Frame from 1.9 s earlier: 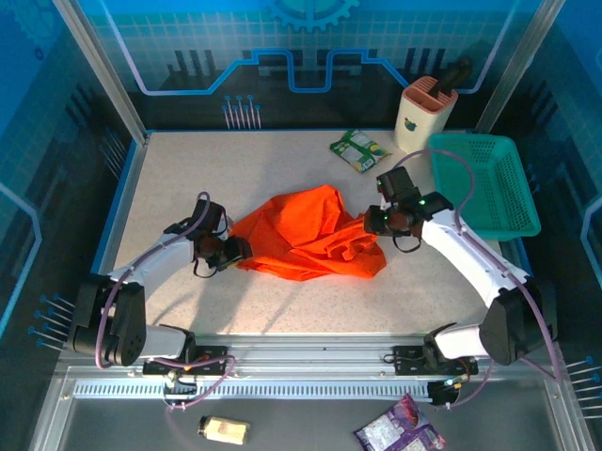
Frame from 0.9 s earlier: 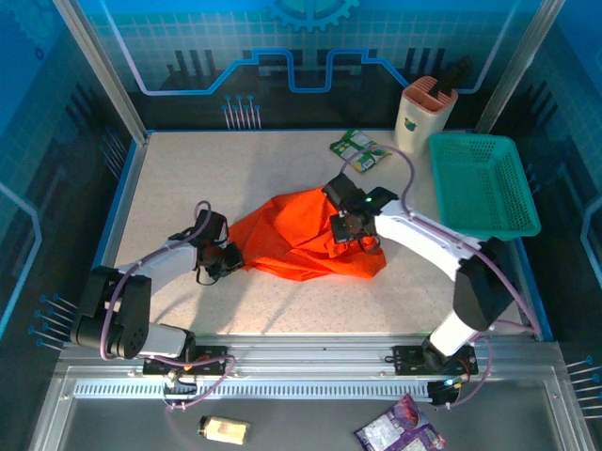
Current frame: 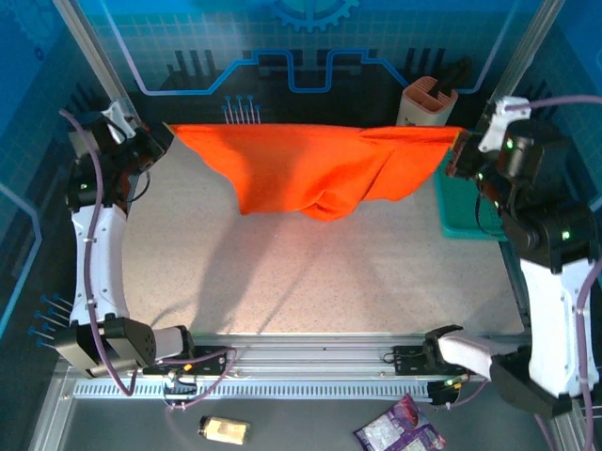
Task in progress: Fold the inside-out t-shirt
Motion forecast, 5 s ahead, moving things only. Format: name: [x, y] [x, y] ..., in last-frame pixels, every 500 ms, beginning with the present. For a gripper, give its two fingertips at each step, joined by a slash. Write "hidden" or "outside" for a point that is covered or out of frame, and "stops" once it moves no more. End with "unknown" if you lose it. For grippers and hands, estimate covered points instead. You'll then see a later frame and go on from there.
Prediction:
orange t-shirt: [315, 165] [321, 220] [325, 230] stops
robot's left gripper: [171, 130]/[171, 130] [243, 210]/[243, 209] [243, 225]/[251, 218] [236, 252]/[251, 245] [254, 222]/[256, 221] [273, 202]/[275, 201] [264, 197]/[275, 194] [262, 225]/[274, 222] [274, 219]/[280, 217] [263, 213]/[277, 210] [271, 218]/[282, 214]
robot's right gripper: [461, 135]/[462, 135] [419, 245]/[420, 245] [430, 238]/[431, 238] [428, 237]/[428, 237] [427, 236]/[427, 237] [430, 235]/[431, 236] [395, 214]/[404, 216] [375, 215]/[386, 217] stops

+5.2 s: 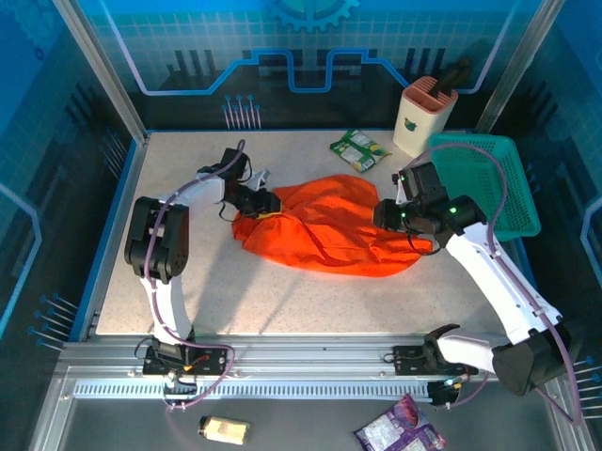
orange t-shirt: [327, 226] [327, 226] [327, 226] [327, 226] [326, 227] [326, 227] [329, 221] [329, 219] [328, 211] [319, 174] [318, 149]
robot's left gripper: [274, 214]/[281, 212] [273, 219]/[283, 213] [275, 219]/[280, 216] [272, 215]/[272, 215] [262, 210]/[262, 210] [261, 212]/[261, 212] [253, 210]/[253, 210] [252, 216]/[253, 216] [252, 216]/[253, 216] [234, 178]/[235, 178] [219, 127]/[219, 127]
robot's right gripper: [378, 216]/[389, 217] [377, 216]/[389, 217] [377, 216]/[388, 218] [378, 221]/[388, 222] [376, 253]/[386, 253] [373, 262]/[381, 263] [397, 222]/[398, 222] [392, 218]/[403, 217] [384, 227]/[391, 226] [397, 181]/[398, 181] [470, 73]/[471, 73]

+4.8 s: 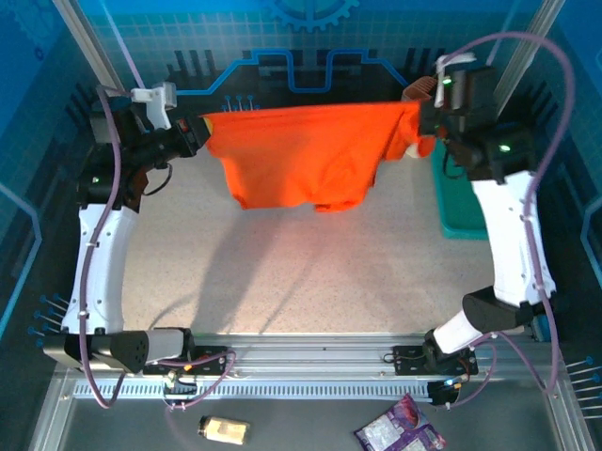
orange t-shirt: [314, 151] [322, 147] [322, 144] [325, 163] [328, 182] [337, 205] [305, 235] [300, 247] [301, 246] [303, 245] [305, 239]
robot's left gripper: [209, 124]/[209, 123] [164, 64]/[164, 64] [195, 115]/[195, 115] [155, 94]/[155, 94] [147, 119]/[147, 119] [134, 130]/[135, 130] [192, 160]/[192, 160] [196, 166]/[208, 160] [233, 221]/[245, 216] [245, 241]/[257, 237] [249, 224]/[260, 220]
robot's right gripper: [439, 105]/[440, 105] [431, 98]/[432, 98] [469, 77]/[470, 77] [442, 94]/[443, 93] [492, 113]/[493, 113] [524, 108]/[526, 108] [369, 135]/[370, 135] [348, 148]/[361, 144] [342, 185]/[364, 186] [334, 169]/[356, 174] [351, 146]/[371, 154]

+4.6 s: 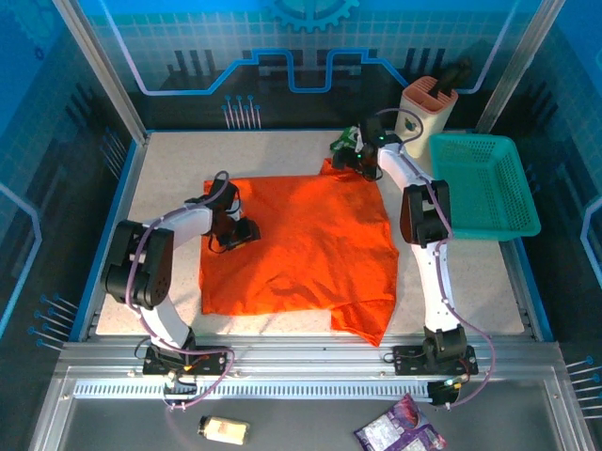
orange t-shirt: [303, 244] [305, 237] [307, 230] [309, 225] [309, 225] [309, 225] [311, 223] [313, 221] [314, 219] [314, 225] [313, 227]
robot's left gripper: [245, 243]/[256, 239] [248, 219]/[259, 215] [233, 205]/[244, 202] [214, 270]/[223, 266] [213, 290]/[221, 287] [209, 280]/[219, 277] [209, 278]/[213, 277] [206, 257]/[206, 257] [220, 238]/[220, 238] [202, 268]/[210, 264] [231, 263]/[236, 260]
robot's right gripper: [336, 167]/[358, 173] [353, 145]/[372, 153] [331, 150]/[353, 153] [292, 249]/[312, 248] [283, 267]/[303, 266] [291, 264]/[311, 263] [297, 259]/[316, 259] [302, 256]/[321, 257] [303, 255]/[323, 256] [304, 258]/[324, 259] [321, 247]/[343, 249]

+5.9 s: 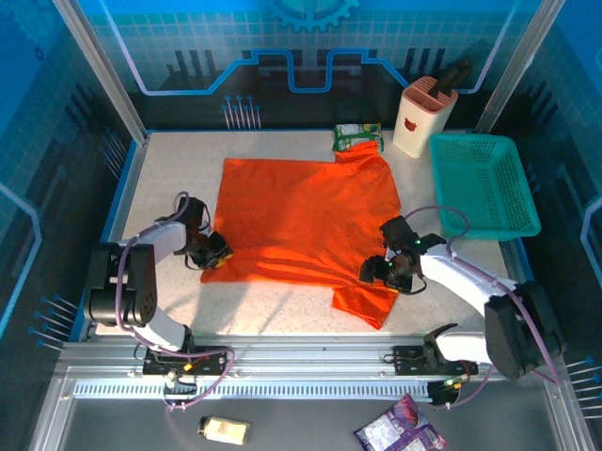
orange t-shirt: [309, 225] [306, 228] [303, 233] stops
robot's left gripper: [225, 260]/[230, 256] [224, 248]/[230, 243] [235, 258]/[242, 253] [226, 267]/[232, 260] [224, 259]/[231, 252] [230, 265]/[237, 258] [244, 248]/[251, 242] [241, 264]/[248, 258] [240, 268]/[247, 263] stops
robot's right gripper: [365, 280]/[388, 287] [320, 299]/[344, 295] [310, 324]/[333, 319] [339, 231]/[359, 237] [342, 173]/[359, 182] [325, 161]/[342, 166] [317, 168]/[334, 172] [304, 151]/[319, 157] [314, 140]/[327, 148] [327, 148]/[340, 156] [335, 147]/[347, 158]

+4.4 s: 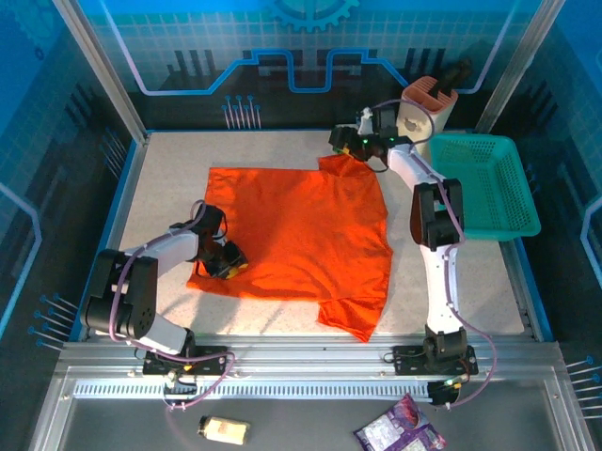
orange t-shirt: [297, 238] [299, 236] [299, 235] [300, 234] [303, 233] [307, 231] [307, 232] stops
robot's left gripper: [237, 272]/[245, 266] [238, 273]/[245, 267] [239, 267]/[246, 261] [234, 259]/[242, 253] [227, 264]/[234, 258] [219, 267]/[227, 261] [215, 268]/[223, 261] [213, 267]/[222, 258] [202, 293]/[209, 285] [202, 302]/[211, 291] [204, 302]/[211, 294]
robot's right gripper: [328, 142]/[341, 150] [334, 148]/[346, 158] [338, 145]/[351, 156] [350, 165]/[366, 174] [367, 217]/[382, 228] [376, 212]/[392, 221] [371, 256]/[386, 269] [382, 263]/[400, 278] [385, 262]/[404, 277] stops

